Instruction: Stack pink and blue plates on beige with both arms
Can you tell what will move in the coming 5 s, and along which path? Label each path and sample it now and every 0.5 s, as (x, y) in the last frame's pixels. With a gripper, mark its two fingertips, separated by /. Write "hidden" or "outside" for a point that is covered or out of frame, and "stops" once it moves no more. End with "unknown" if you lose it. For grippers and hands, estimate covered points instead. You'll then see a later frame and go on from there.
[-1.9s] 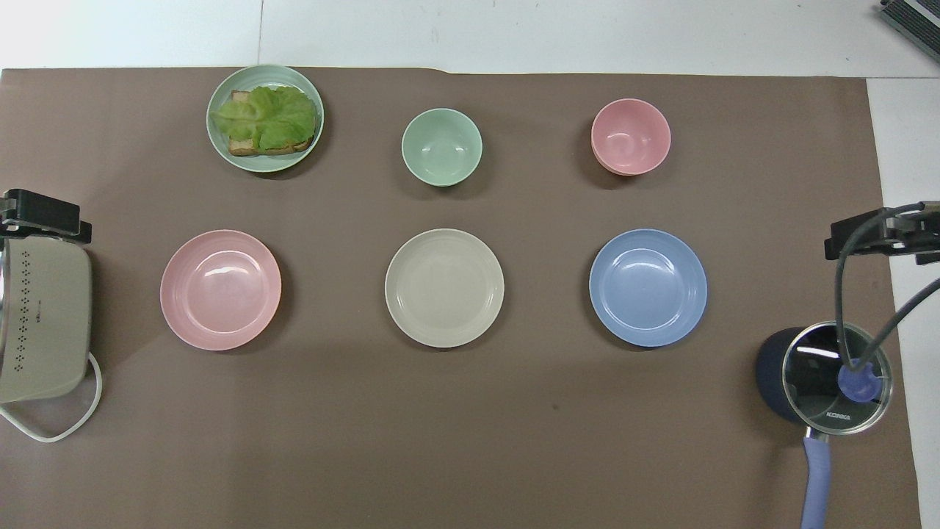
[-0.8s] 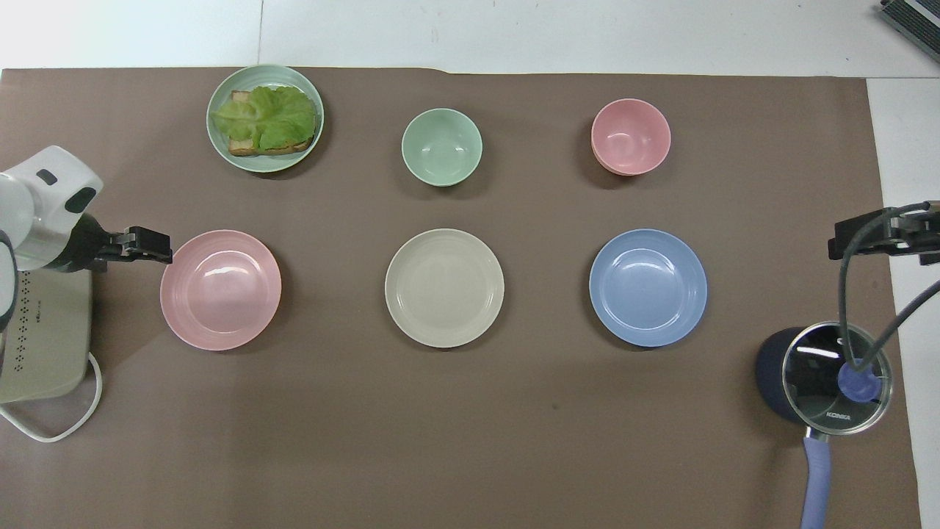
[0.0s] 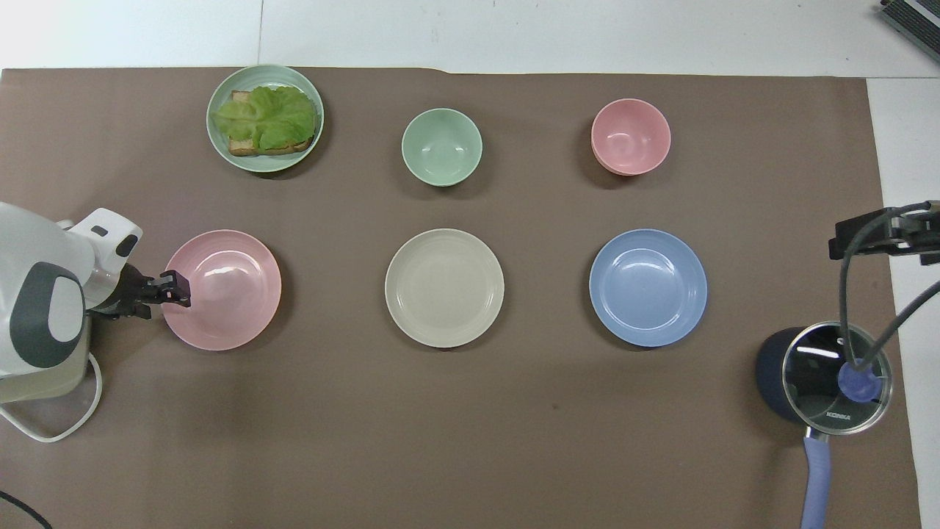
pink plate: (220, 289) (223, 289) (224, 295) (242, 285) (364, 272) (444, 281) stops
robot's left gripper: (187, 297)/(145, 310) (173, 310)/(161, 314) (171, 315)/(166, 317) (169, 311)/(167, 312) (302, 294)/(299, 295) (384, 299)/(381, 300) (395, 305)/(391, 307) (396, 282)/(349, 299) (236, 231)/(169, 244) (112, 213)/(33, 225) (99, 209)/(16, 220)
robot's right gripper: (923, 254)/(837, 249) (925, 255)/(839, 249) (926, 255)/(840, 249) (927, 255)/(841, 249) (927, 255)/(841, 249) (927, 255)/(841, 249) (927, 255)/(841, 249) (927, 255)/(841, 249) (928, 255)/(842, 249) (927, 248)/(842, 242) (881, 233)/(804, 228)

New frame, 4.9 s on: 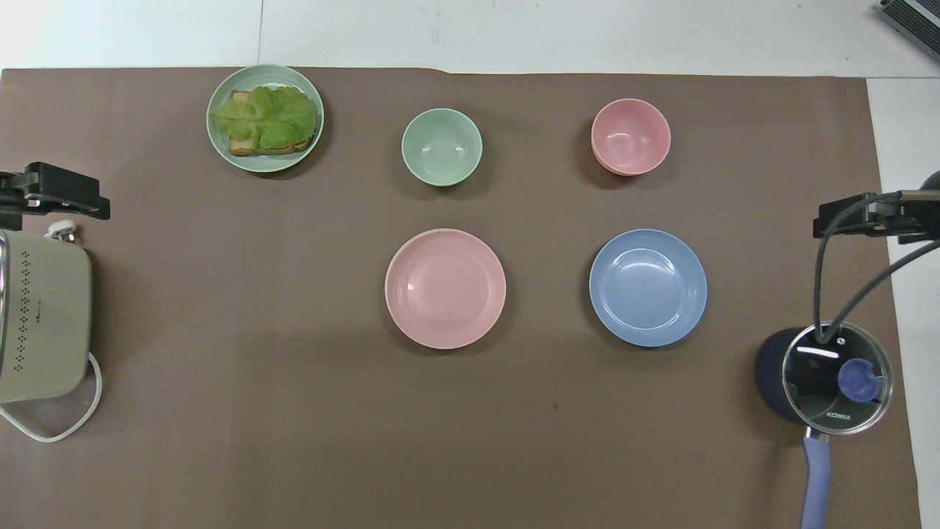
blue plate: (648, 288) (648, 288) (648, 288) (648, 288) (646, 283) (642, 274) (628, 261) (562, 255) (476, 278) (450, 295) (446, 293)
robot's right gripper: (901, 234)/(820, 228) (809, 247)/(745, 243) (761, 263)/(705, 261) (738, 275)/(686, 274) (711, 277)/(679, 276) (698, 274)/(695, 274) (696, 260)/(693, 260) (621, 254)/(618, 253) (540, 278)/(537, 278) (512, 295)/(510, 295) (508, 291)/(506, 291)

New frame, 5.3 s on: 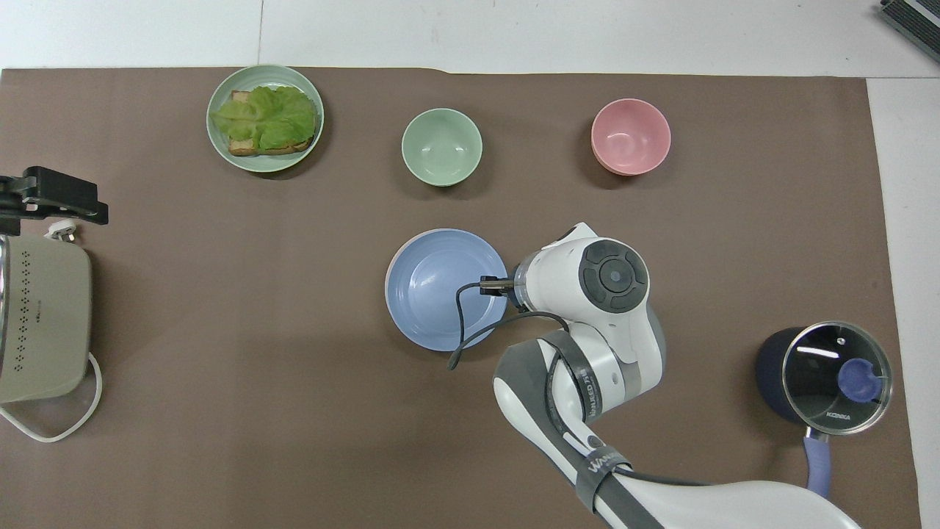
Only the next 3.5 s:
robot's right gripper: (508, 289)/(505, 289) (510, 289)/(504, 289) (537, 263)/(491, 258) (705, 234)/(647, 217) (882, 247)/(806, 229) (927, 242)/(840, 227) (926, 243)/(837, 233) (922, 245)/(833, 235)

